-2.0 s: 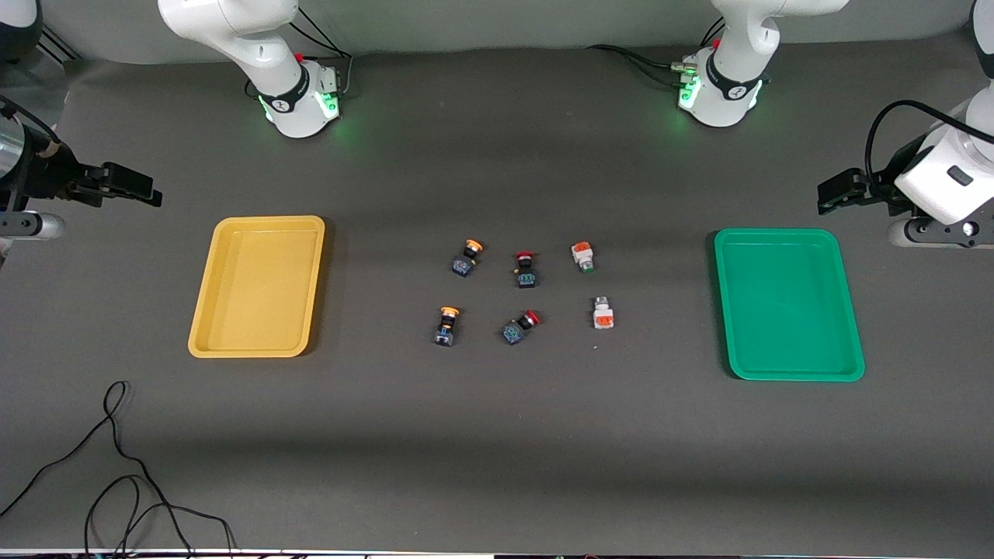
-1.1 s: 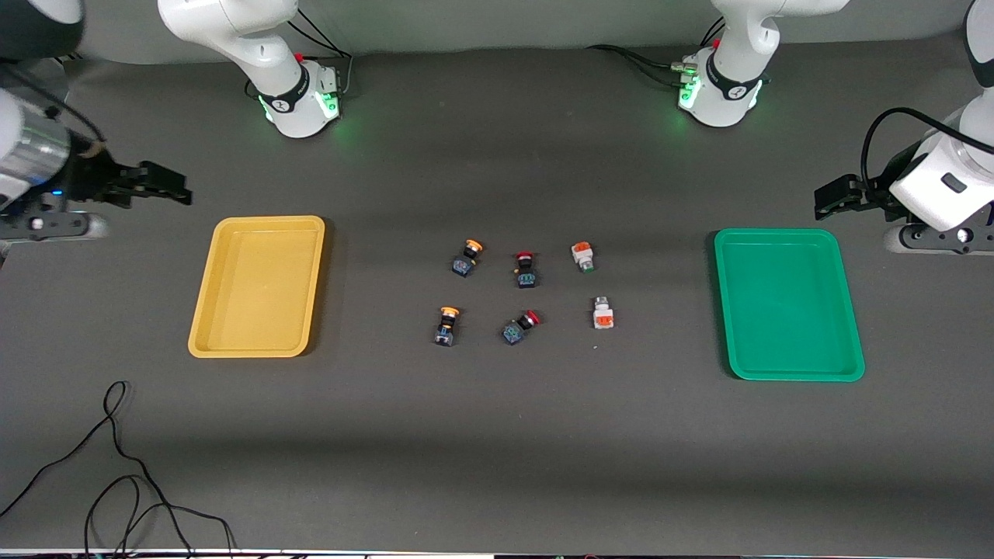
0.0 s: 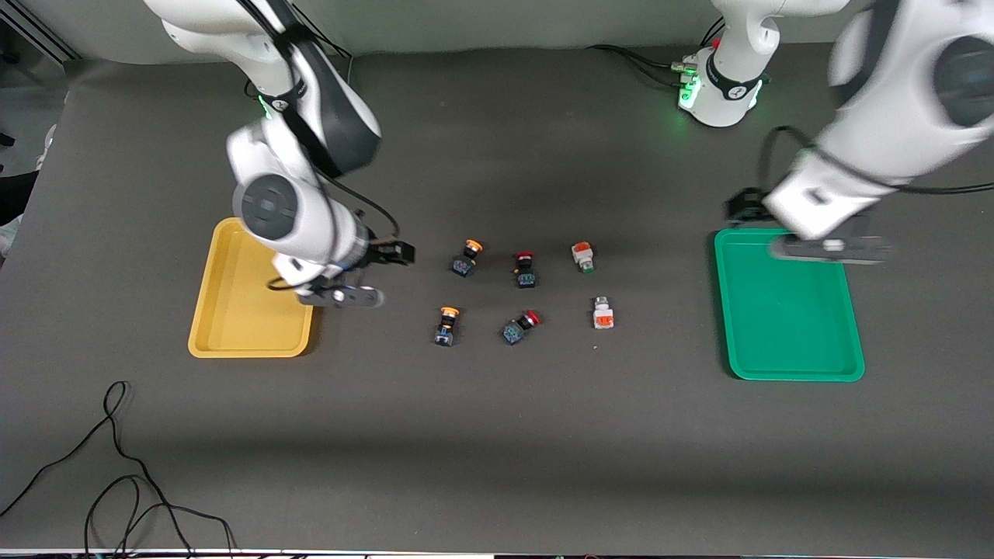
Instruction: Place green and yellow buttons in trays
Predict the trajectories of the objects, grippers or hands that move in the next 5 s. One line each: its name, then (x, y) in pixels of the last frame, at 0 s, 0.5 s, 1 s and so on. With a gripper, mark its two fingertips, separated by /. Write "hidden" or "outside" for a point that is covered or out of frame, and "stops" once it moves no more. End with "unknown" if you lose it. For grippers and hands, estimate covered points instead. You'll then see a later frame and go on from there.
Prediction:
yellow-capped black button: (446, 326) (446, 326) (446, 326) (444, 327) (388, 317) (238, 286) (214, 289) (234, 307) stops
white and orange button: (582, 255) (582, 255) (582, 255) (582, 255) hidden hidden hidden hidden hidden (785, 290) (771, 305)
robot's left gripper: (735, 225)/(795, 227) (615, 223)/(664, 219) (576, 218)/(622, 211) (572, 249)/(613, 241) (566, 257)/(604, 250) (571, 257)/(594, 252) (573, 259)/(590, 255) (581, 267)/(598, 261) (659, 278)/(679, 272) (786, 289)/(807, 286) (761, 305)/(779, 304)
robot's right gripper: (358, 260)/(405, 261) (397, 287)/(440, 291) (418, 316)/(455, 324) (436, 335)/(456, 339) (403, 338)/(417, 341) (235, 300)/(249, 301) (211, 297)/(224, 297) (216, 310)/(234, 309) (231, 310)/(266, 309) (354, 267)/(395, 274) (419, 237)/(458, 252)

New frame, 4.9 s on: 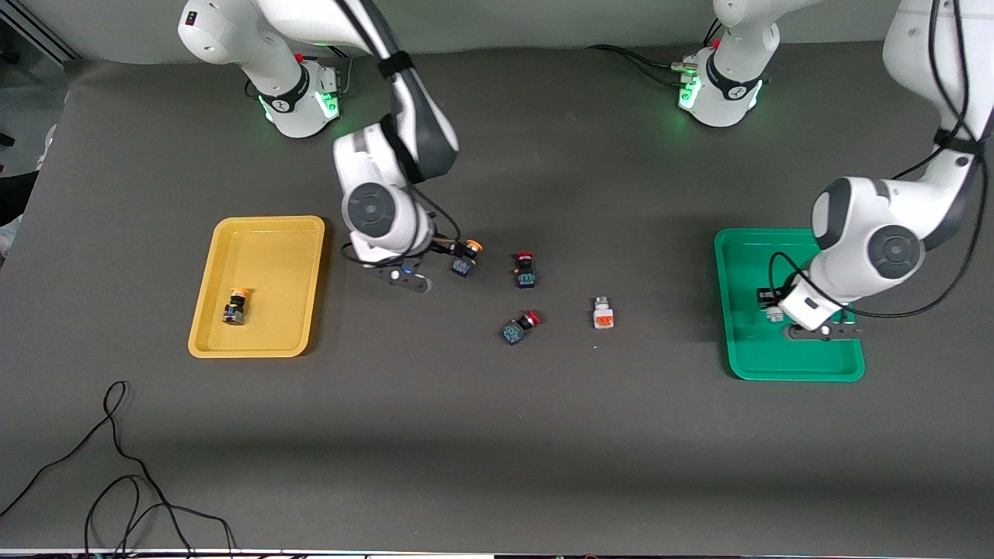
yellow-capped black button: (467, 258) (468, 258) (472, 259) (455, 263) (324, 265) (229, 276) (251, 289) (275, 297) stops
white and orange button: (603, 314) (603, 314) (603, 314) (603, 314) hidden hidden hidden hidden (733, 295) (819, 297) (803, 295)
robot's left gripper: (764, 305)/(783, 304) (759, 310)/(789, 309) (798, 325)/(849, 324) (679, 318)/(728, 317) (588, 312)/(633, 316) (586, 321)/(625, 318) (590, 317)/(607, 315) (605, 315)/(624, 312) (734, 297)/(756, 298) (821, 302)/(841, 304) (796, 291)/(817, 295)
robot's right gripper: (413, 236)/(453, 250) (440, 253)/(475, 268) (455, 267)/(480, 278) (450, 274)/(466, 281) (316, 276)/(335, 280) (216, 291)/(232, 291) (247, 300)/(262, 300) (247, 301)/(276, 303) (242, 307)/(277, 307) (206, 301)/(248, 297) (144, 271)/(194, 262)

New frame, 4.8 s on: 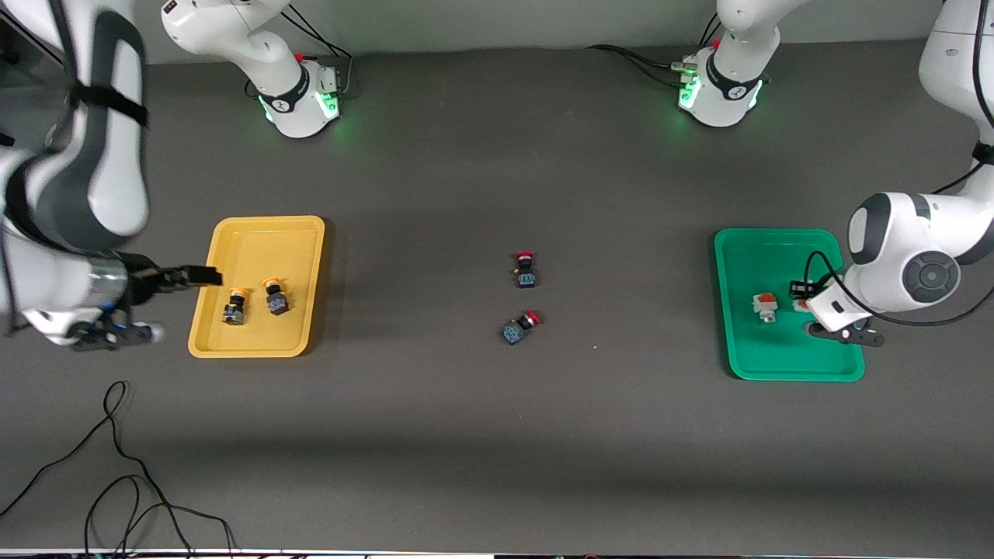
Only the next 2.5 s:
robot's left gripper: (797, 295)/(815, 298) (797, 293)/(836, 299) (853, 279)/(904, 287) (889, 231)/(948, 241) (850, 211)/(914, 218) (833, 203)/(899, 209)
robot's right gripper: (173, 287)/(220, 280) (121, 253)/(171, 244) (126, 230)/(177, 225) (144, 208)/(197, 209) (142, 209)/(194, 211) (127, 208)/(181, 210)

